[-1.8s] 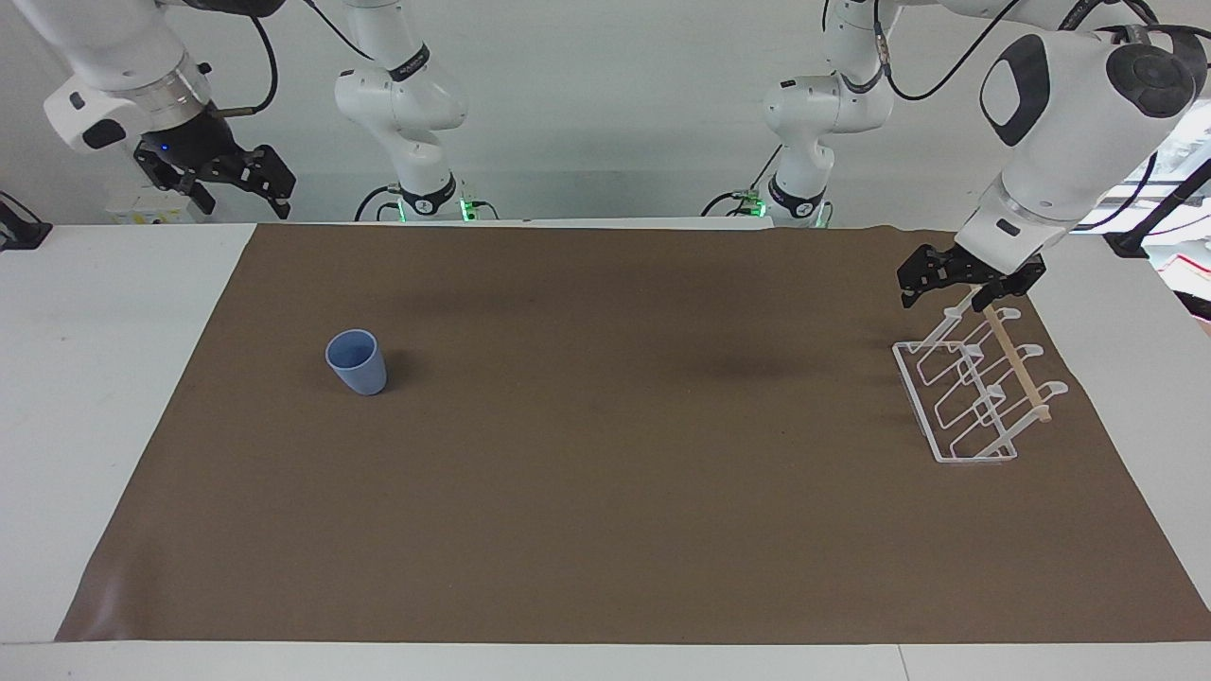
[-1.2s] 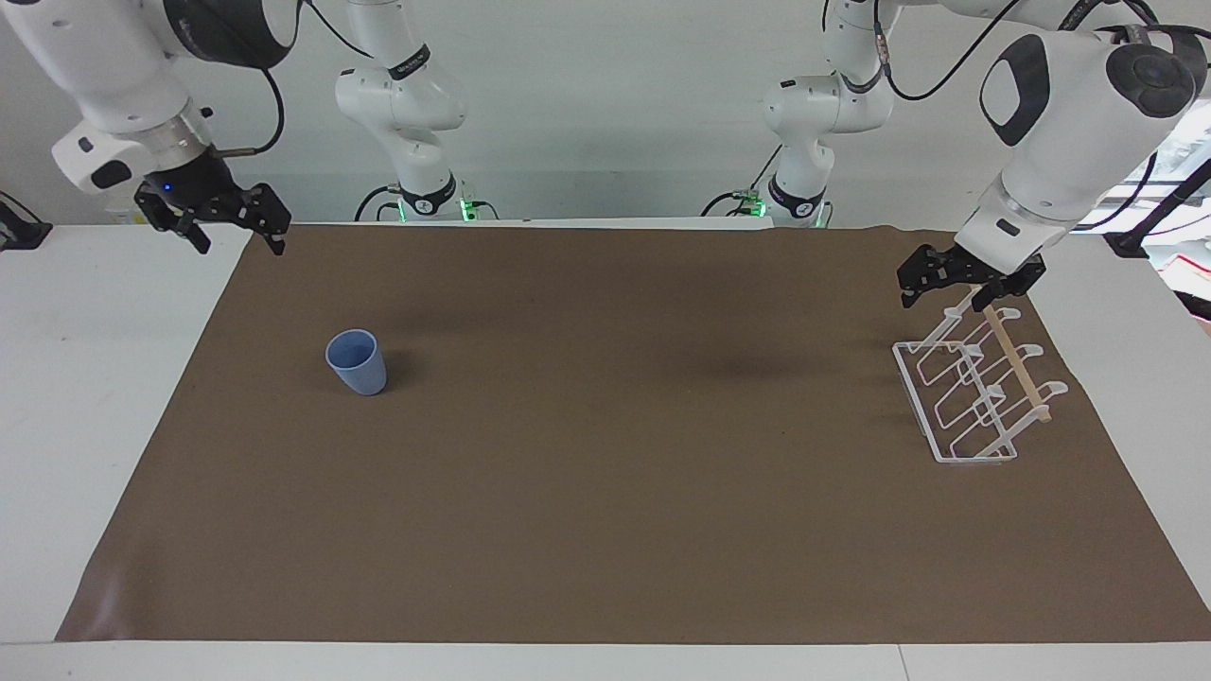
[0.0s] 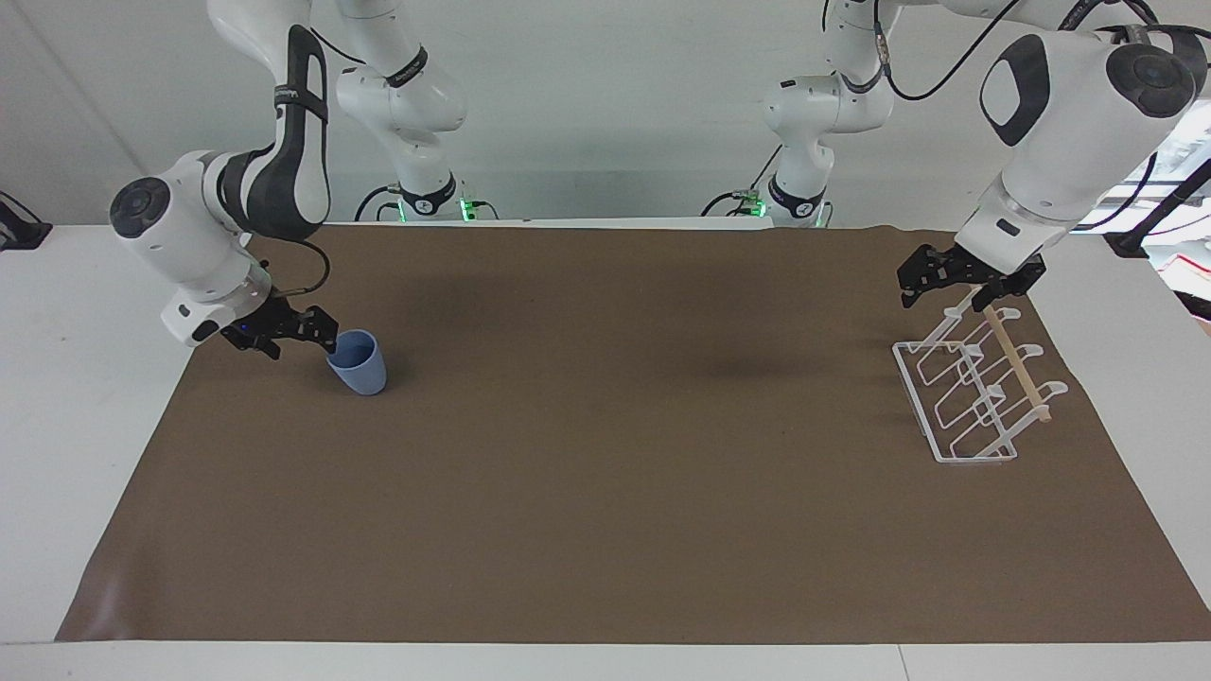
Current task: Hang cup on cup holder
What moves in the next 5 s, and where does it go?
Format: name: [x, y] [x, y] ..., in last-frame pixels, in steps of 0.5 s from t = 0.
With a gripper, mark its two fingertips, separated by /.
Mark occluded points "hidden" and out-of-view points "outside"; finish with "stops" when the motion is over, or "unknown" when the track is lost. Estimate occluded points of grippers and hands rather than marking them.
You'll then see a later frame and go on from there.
blue plastic cup: [358, 361] [358, 361] [359, 359] [367, 344] [428, 308] [562, 279] [671, 268] [702, 262] stops
robot's left gripper: [910, 302]/[975, 305] [910, 302]/[975, 304] [914, 300]/[980, 302] [893, 301]/[950, 296] [820, 311]/[849, 280] [764, 283]/[763, 233] [707, 259]/[702, 207] [766, 300]/[754, 246] [756, 297]/[752, 249] [729, 301]/[726, 257] [728, 308]/[723, 263]
robot's right gripper: [280, 355]/[332, 350] [300, 362]/[347, 356] [330, 364]/[344, 361] [342, 361]/[344, 360] [410, 316]/[412, 314] [545, 284]/[546, 282] [668, 277]/[669, 276] [685, 272]/[687, 271] stops

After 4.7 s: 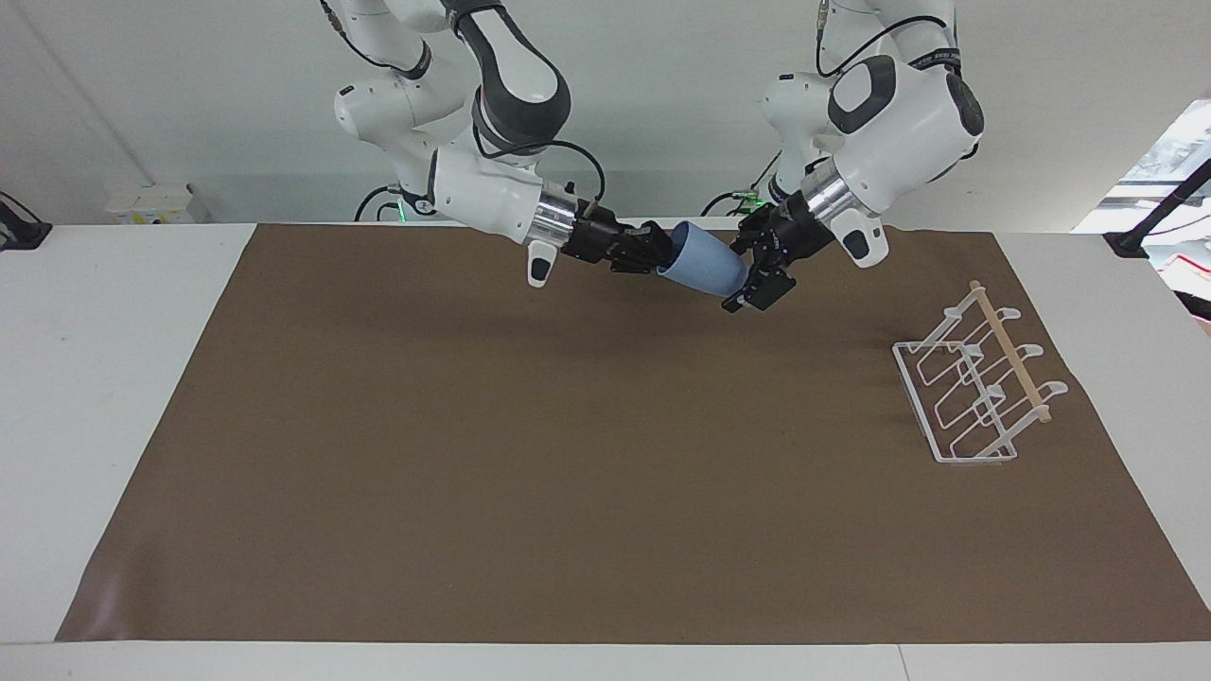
blue plastic cup: [704, 261] [704, 261] [706, 259] [739, 274] [819, 315] [932, 344] [987, 375] [1012, 383] [988, 400] [975, 401] [970, 404]
robot's left gripper: [727, 307]/[723, 262] [726, 304]/[722, 263] [724, 298]/[722, 267] [748, 303]/[750, 272] [857, 349]/[857, 316] [982, 362]/[984, 323] [1034, 382]/[1028, 341] [1051, 392]/[1040, 352] [1046, 399]/[1035, 353] [1019, 428]/[1017, 371] [1025, 392]/[1041, 334]
robot's right gripper: [688, 269]/[690, 268] [688, 269]/[690, 268] [688, 269]/[690, 267] [658, 281]/[682, 266] [477, 308]/[505, 292] [321, 307]/[370, 304] [225, 259]/[290, 264] [198, 217]/[269, 225] [196, 220]/[268, 227] [212, 223]/[285, 227] [215, 222]/[287, 226]

